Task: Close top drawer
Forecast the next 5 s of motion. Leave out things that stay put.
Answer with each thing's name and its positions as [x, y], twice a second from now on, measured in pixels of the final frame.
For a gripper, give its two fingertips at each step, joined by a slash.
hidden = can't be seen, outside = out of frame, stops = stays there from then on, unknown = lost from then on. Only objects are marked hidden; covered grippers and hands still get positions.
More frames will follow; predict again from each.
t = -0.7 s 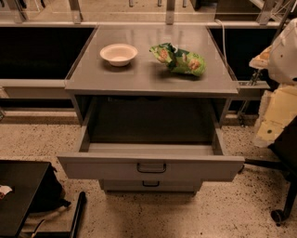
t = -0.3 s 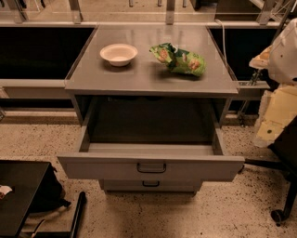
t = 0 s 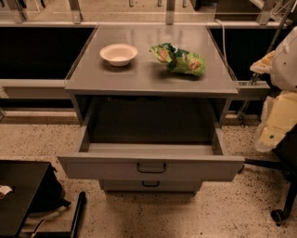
grey drawer with black handle: [151, 139] [151, 139] [151, 139] [151, 137] [151, 132] [151, 129] [151, 128] [151, 128] [151, 126] [151, 122] [151, 118]
white gripper with yellow fingers: [251, 69]/[261, 150] [238, 112]/[247, 188] [220, 148]/[229, 216] [202, 169]/[212, 229] [191, 172]/[198, 224] [193, 166]/[192, 220] [201, 157]/[191, 212] [202, 154]/[188, 208] [201, 146]/[187, 198] [201, 134]/[186, 185] [201, 125]/[185, 173]

